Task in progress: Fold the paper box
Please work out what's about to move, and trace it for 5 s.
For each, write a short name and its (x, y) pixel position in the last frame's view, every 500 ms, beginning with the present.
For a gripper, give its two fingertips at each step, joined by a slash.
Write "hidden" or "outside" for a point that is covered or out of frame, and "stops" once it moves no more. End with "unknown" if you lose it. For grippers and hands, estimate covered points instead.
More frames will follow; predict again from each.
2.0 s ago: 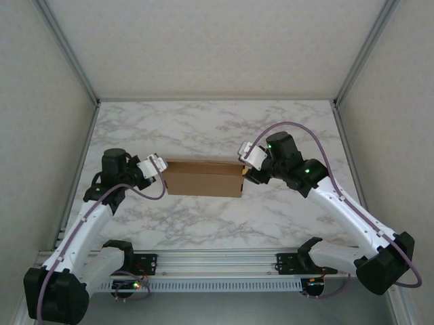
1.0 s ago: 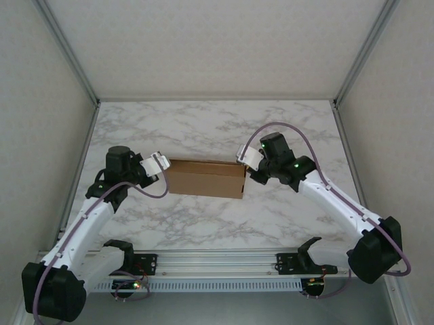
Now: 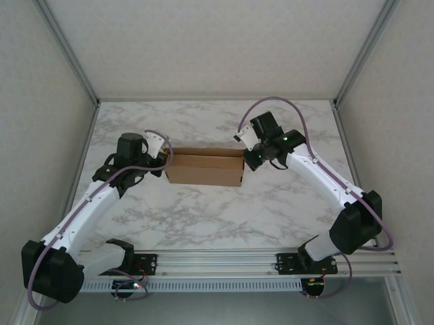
robot's left gripper: (166, 155)/(166, 155) (167, 149)/(167, 149) (167, 149)/(167, 149) (164, 148)/(164, 148) (163, 145)/(163, 145) (160, 150)/(160, 150) (161, 149)/(161, 149) (162, 149)/(162, 149) (161, 154)/(161, 154) (161, 155)/(161, 155) (164, 157)/(164, 157)
robot's right gripper: (247, 157)/(247, 157) (247, 149)/(247, 149) (246, 148)/(246, 148) (246, 147)/(246, 147) (245, 145)/(245, 145) (242, 146)/(243, 146) (242, 146)/(242, 146) (242, 146)/(242, 146) (243, 147)/(243, 147) (242, 148)/(242, 148) (246, 152)/(246, 152)

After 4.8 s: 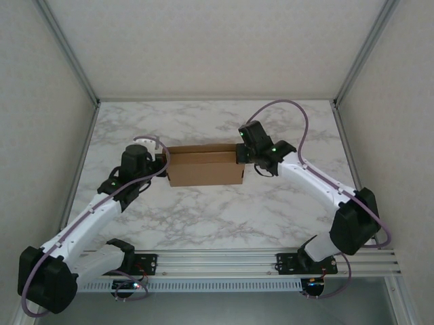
robot's left gripper: (163, 155)/(163, 155) (165, 158)/(165, 158) (165, 161)/(165, 161) (165, 161)/(165, 161) (165, 161)/(166, 161) (166, 161)/(166, 161) (160, 163)/(170, 164) (157, 156)/(168, 156) (160, 162)/(168, 161) (161, 166)/(165, 164) (160, 167)/(164, 165)
robot's right gripper: (244, 151)/(244, 151) (245, 152)/(245, 152) (243, 156)/(251, 155) (238, 158)/(251, 154) (243, 140)/(247, 140) (242, 152)/(246, 152) (239, 157)/(243, 157) (239, 157)/(244, 157) (238, 158)/(244, 158) (235, 158)/(244, 158) (236, 161)/(248, 162)

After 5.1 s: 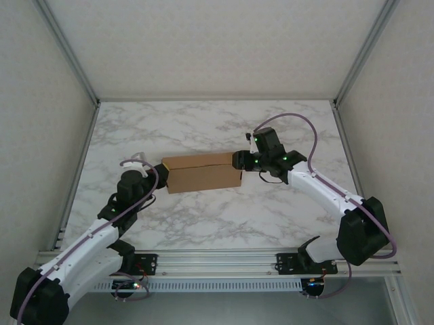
brown cardboard box: (203, 173) (205, 175) (207, 178) (208, 180) (214, 190) (214, 186) (213, 179) (212, 172) stops
robot's left gripper: (161, 167)/(164, 165) (159, 166)/(162, 165) (161, 167)/(163, 166) (167, 180)/(168, 179) (169, 204)/(176, 200) (172, 194)/(182, 190) (175, 185)/(184, 182) (169, 173)/(191, 168) (137, 145)/(164, 141) (112, 162)/(136, 152) (107, 164)/(130, 154)
robot's right gripper: (235, 161)/(245, 162) (235, 161)/(241, 162) (237, 165)/(242, 166) (244, 184)/(249, 184) (248, 208)/(258, 206) (249, 202)/(259, 202) (247, 181)/(254, 183) (245, 178)/(263, 180) (273, 134)/(300, 138) (280, 153)/(305, 153) (293, 163)/(316, 168)

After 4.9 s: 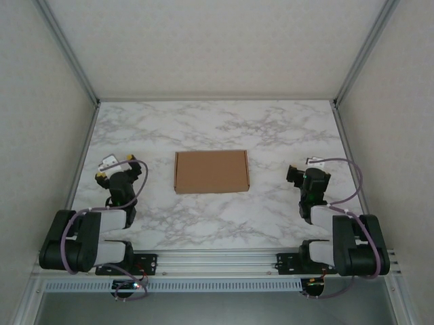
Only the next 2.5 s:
robot's left gripper: (104, 168)/(126, 157) (112, 158)/(135, 152) stops
robot's right gripper: (295, 166)/(319, 172) (285, 155)/(308, 158) stops

